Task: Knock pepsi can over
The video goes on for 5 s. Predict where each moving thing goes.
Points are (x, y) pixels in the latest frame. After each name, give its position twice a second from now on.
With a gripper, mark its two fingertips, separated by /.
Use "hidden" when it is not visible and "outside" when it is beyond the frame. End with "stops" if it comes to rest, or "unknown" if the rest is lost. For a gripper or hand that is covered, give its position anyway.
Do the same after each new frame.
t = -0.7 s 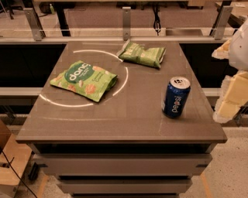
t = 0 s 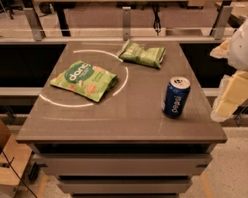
blue Pepsi can: (176, 97) (176, 97) (176, 97) (176, 97) (176, 97) (176, 97) (175, 95) (170, 92) (156, 90) (148, 97) (150, 98)
robot gripper: (215, 118)/(211, 54) (203, 115)/(202, 55) (191, 112)/(194, 56) (188, 112)/(193, 57) (176, 110)/(185, 59) (172, 110)/(181, 66) (170, 105)/(177, 74) (164, 100)/(169, 77) (150, 99)/(154, 74) (143, 107)/(146, 81) (146, 108)/(148, 82)

